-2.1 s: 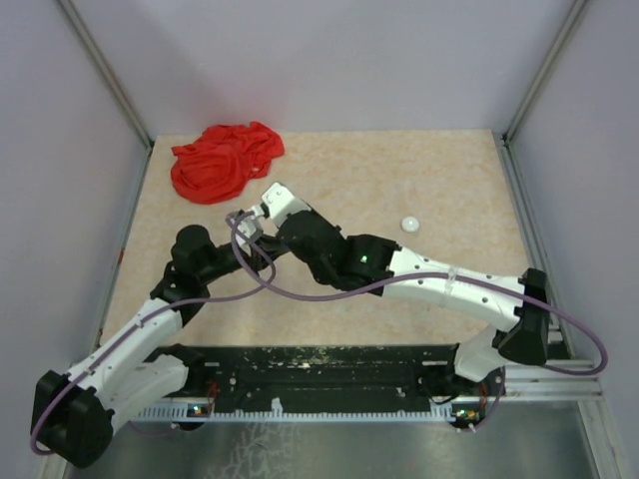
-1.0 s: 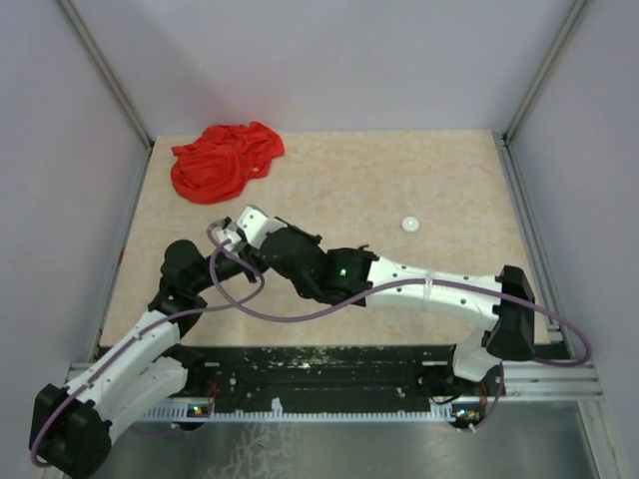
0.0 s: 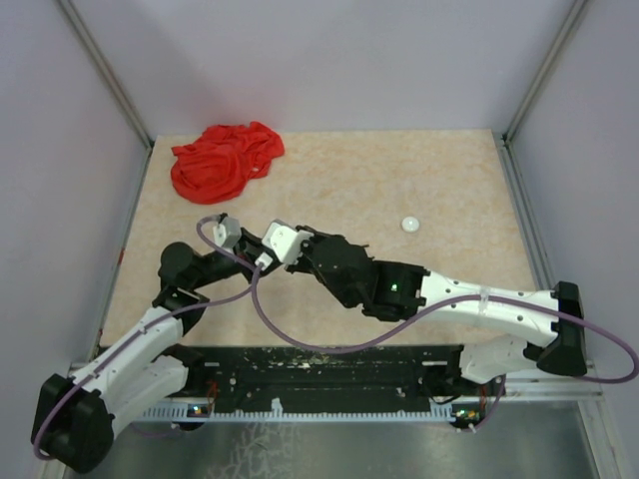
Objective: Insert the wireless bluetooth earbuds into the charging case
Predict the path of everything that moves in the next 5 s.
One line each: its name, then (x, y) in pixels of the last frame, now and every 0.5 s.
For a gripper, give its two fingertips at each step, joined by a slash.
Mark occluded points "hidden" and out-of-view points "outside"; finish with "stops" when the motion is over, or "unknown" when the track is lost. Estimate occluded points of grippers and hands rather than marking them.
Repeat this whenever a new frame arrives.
purple charging case: hidden hidden (298, 241) (298, 241) (298, 240) (296, 235) (287, 236) stops
robot's left gripper: (293, 249)/(293, 251) (294, 250)/(295, 251) (294, 250)/(295, 251) (294, 249)/(294, 251) (293, 248)/(294, 250) (289, 241)/(290, 243) (284, 242)/(285, 244) stops
robot's right gripper: (301, 232)/(304, 227) (296, 235)/(298, 230) (294, 240)/(296, 235) (291, 242)/(293, 237) (278, 248)/(283, 235) (281, 251)/(290, 232) (336, 232)/(355, 218) (369, 252)/(383, 247) (378, 265)/(387, 263) stops

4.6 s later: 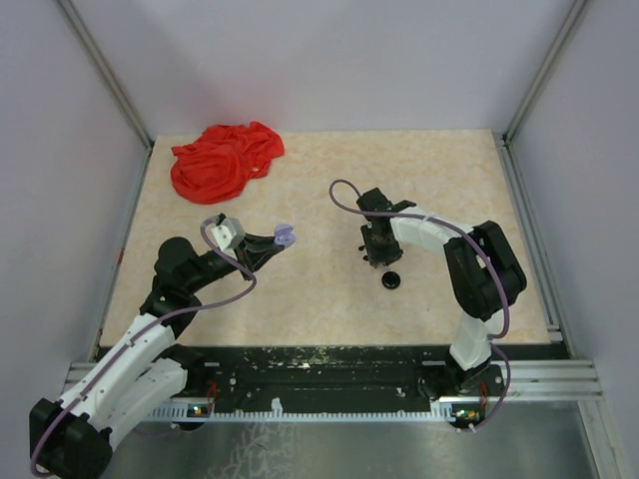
purple charging case: (285, 236) (285, 236) (286, 237) (286, 237) (282, 236) (279, 229) (275, 228) stops
purple earbud: (382, 264) (382, 264) (381, 261) (361, 238) (322, 207) (294, 214) (282, 224) stops
robot's right gripper: (376, 265)/(387, 263) (377, 265)/(386, 263) (377, 262)/(382, 261) (357, 235)/(362, 234) (316, 199)/(320, 198) (292, 213)/(296, 211) (277, 221)/(280, 219) stops

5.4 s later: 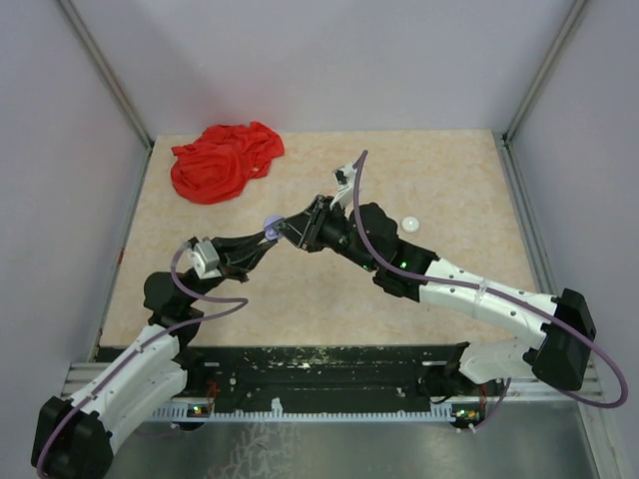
purple charging case: (274, 227) (274, 227) (276, 226) (288, 242) (297, 249) (302, 249) (303, 253) (303, 256) (340, 249) (406, 247) (415, 247)
robot's left gripper: (273, 234)/(274, 236) (273, 234)/(274, 236) (273, 233)/(275, 235) (290, 247)/(290, 249) (293, 255)/(293, 258) (296, 249)/(296, 251) (298, 253)/(298, 255) (299, 259)/(299, 261) (291, 233)/(298, 251) (274, 220)/(290, 234) (270, 220)/(287, 233)
robot's right gripper: (275, 224)/(279, 224) (273, 224)/(283, 224) (288, 223)/(307, 217) (290, 248)/(305, 222) (291, 272)/(298, 247) (301, 268)/(309, 240) (300, 268)/(306, 247) (302, 264)/(304, 256) (336, 251)/(341, 247) (405, 249)/(411, 251) (410, 243)/(417, 248)

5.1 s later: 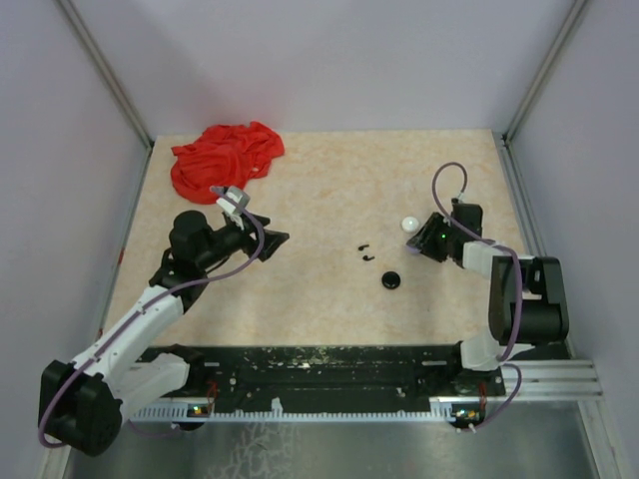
black charging case: (390, 279) (390, 279) (390, 280) (385, 283) (379, 284) (379, 284) (379, 285) (379, 285) hidden hidden (308, 224)
robot's left gripper: (270, 220)/(287, 234) (271, 221)/(287, 234) (272, 223)/(288, 235) (273, 224)/(289, 237) (274, 225)/(290, 238) (275, 226)/(291, 238) (277, 227)/(291, 239) (279, 228)/(293, 240) (286, 228)/(297, 241) (300, 241)/(312, 253) (305, 231)/(313, 238)
robot's right gripper: (410, 243)/(420, 249) (411, 242)/(430, 253) (387, 266)/(407, 271) (373, 282)/(393, 284) (374, 272)/(397, 270) (367, 281)/(388, 276) (368, 284)/(387, 279) (370, 285)/(387, 280) (351, 252)/(368, 249) (319, 229)/(337, 226) (303, 218)/(321, 216)

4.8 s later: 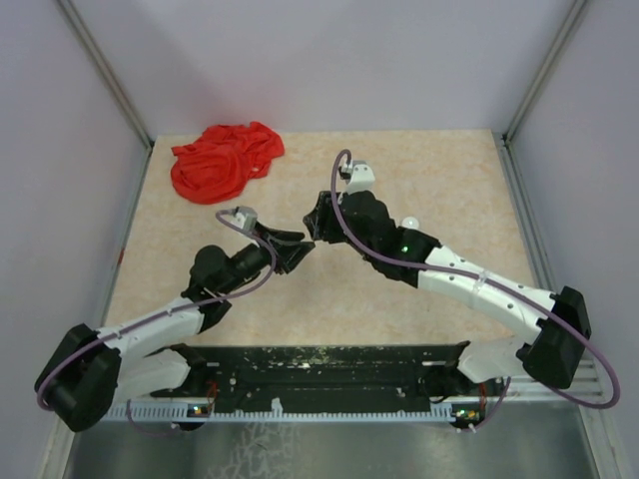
black charging case: (310, 222) (304, 228) (303, 230) (304, 244) (300, 246) (302, 254) (302, 254) (302, 254) (302, 261) stops
robot's left gripper: (305, 234)/(314, 242) (307, 226)/(315, 234) (310, 228)/(313, 231) (304, 246)/(307, 251) (298, 247)/(300, 252) (301, 254)/(301, 260) (301, 257)/(301, 262) (301, 257)/(301, 263) (300, 263)/(300, 269) stops
robot's right gripper: (307, 218)/(325, 216) (300, 222)/(318, 221) (297, 222)/(318, 220) (315, 217)/(340, 200) (317, 259)/(331, 229) (308, 260)/(318, 231) (308, 255)/(320, 228) (310, 254)/(324, 227) (317, 238)/(335, 215) (310, 258)/(320, 229) (304, 267)/(312, 240)

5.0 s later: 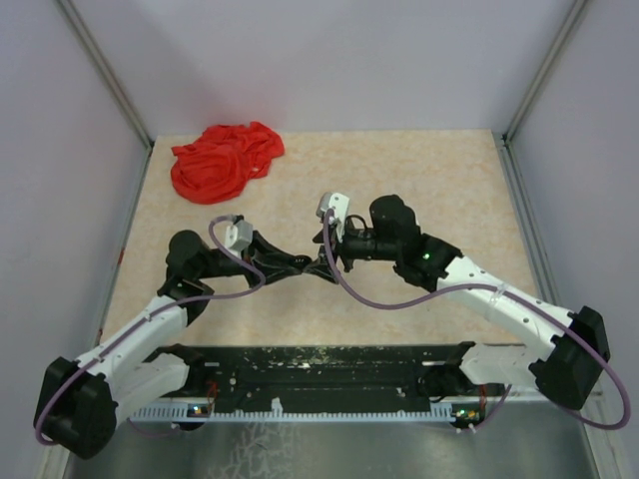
robot's right gripper: (303, 267)/(312, 240) (310, 267)/(319, 241) (311, 263)/(322, 239) (313, 258)/(326, 236) (319, 241)/(335, 220) (329, 239)/(348, 220) (332, 249)/(350, 231) (314, 265)/(320, 240) (301, 268)/(304, 249) (299, 264)/(299, 259) (304, 260)/(304, 255)

